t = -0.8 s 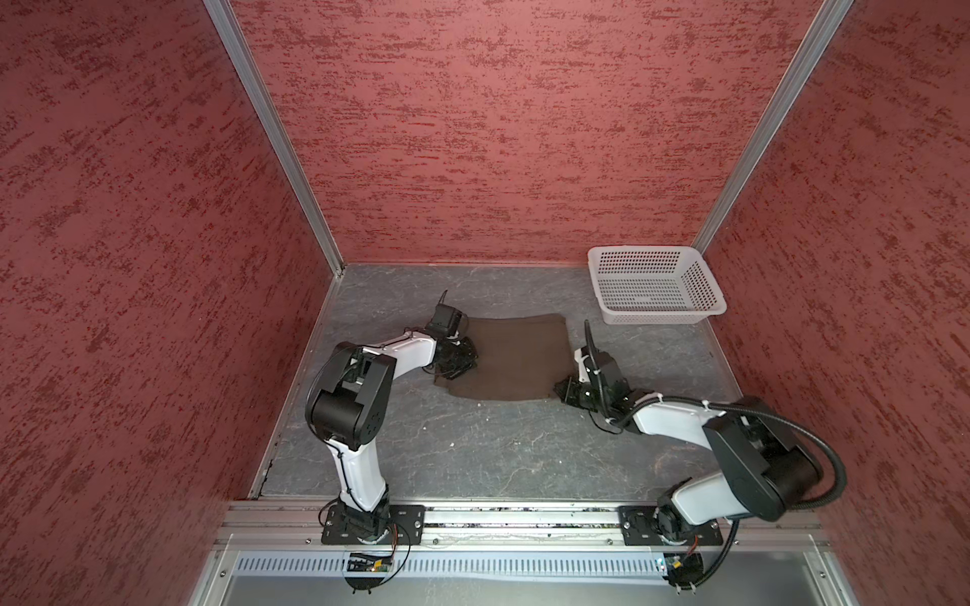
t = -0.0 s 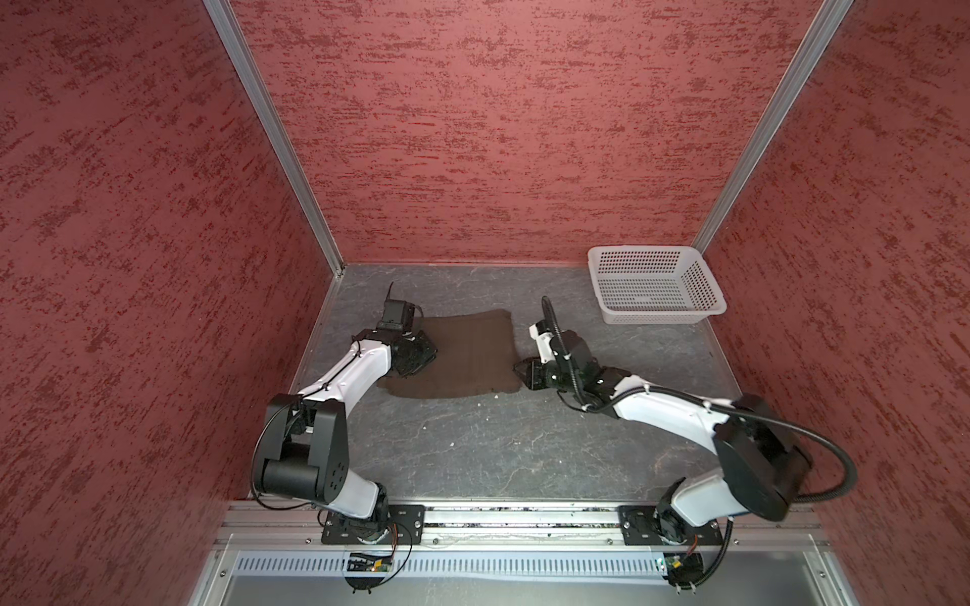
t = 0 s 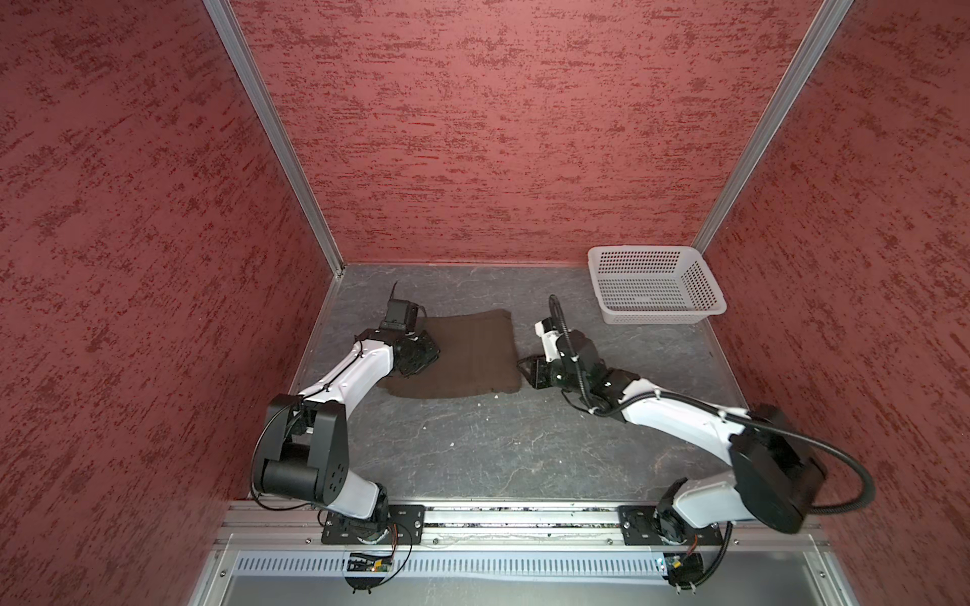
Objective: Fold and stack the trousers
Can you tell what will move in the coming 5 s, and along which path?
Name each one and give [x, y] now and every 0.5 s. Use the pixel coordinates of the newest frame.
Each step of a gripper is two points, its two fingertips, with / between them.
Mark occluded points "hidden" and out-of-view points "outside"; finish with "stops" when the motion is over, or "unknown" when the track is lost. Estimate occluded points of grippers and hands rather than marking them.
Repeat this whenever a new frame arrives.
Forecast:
folded brown trousers: [453, 355] [453, 355] [455, 353] [431, 348] [424, 347] [417, 342] [396, 329] [396, 329] [397, 317] [397, 298] [396, 291]
robot's left gripper: [431, 361]/[438, 356] [474, 376]/[487, 370] [488, 373]/[497, 368] [428, 356]/[435, 349] [468, 364]/[477, 359] [462, 359]/[469, 354] [446, 341]/[454, 336] [397, 366]/[405, 357] [392, 352]/[399, 344] [391, 328]/[398, 320] [389, 320]/[397, 311]
robot's right gripper: [518, 363]/[527, 361] [573, 351]/[599, 351] [584, 359]/[613, 361] [587, 355]/[616, 360] [578, 351]/[608, 355] [581, 349]/[610, 355] [586, 351]/[615, 359] [578, 357]/[607, 363] stops

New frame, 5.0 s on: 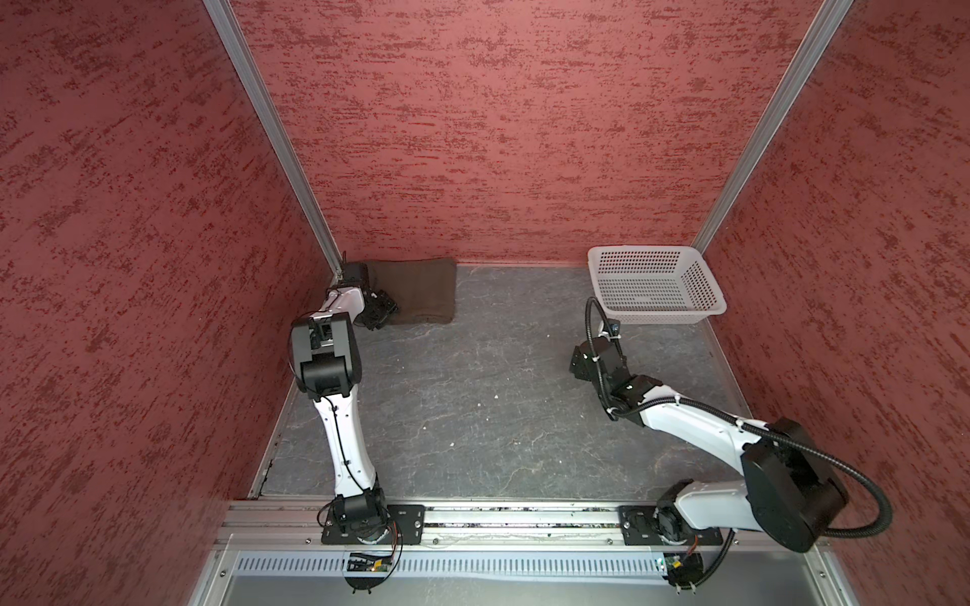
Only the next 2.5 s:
robot's left gripper: [389, 320]/[397, 311] [359, 313]/[385, 290] [333, 312]/[365, 286] [337, 364]/[371, 341] [358, 370]/[393, 357] [373, 347]/[407, 341]
robot's right gripper: [579, 350]/[608, 356] [590, 332]/[629, 339] [647, 317]/[693, 330] [644, 354]/[687, 365] [653, 357]/[693, 372] [666, 346]/[703, 365]

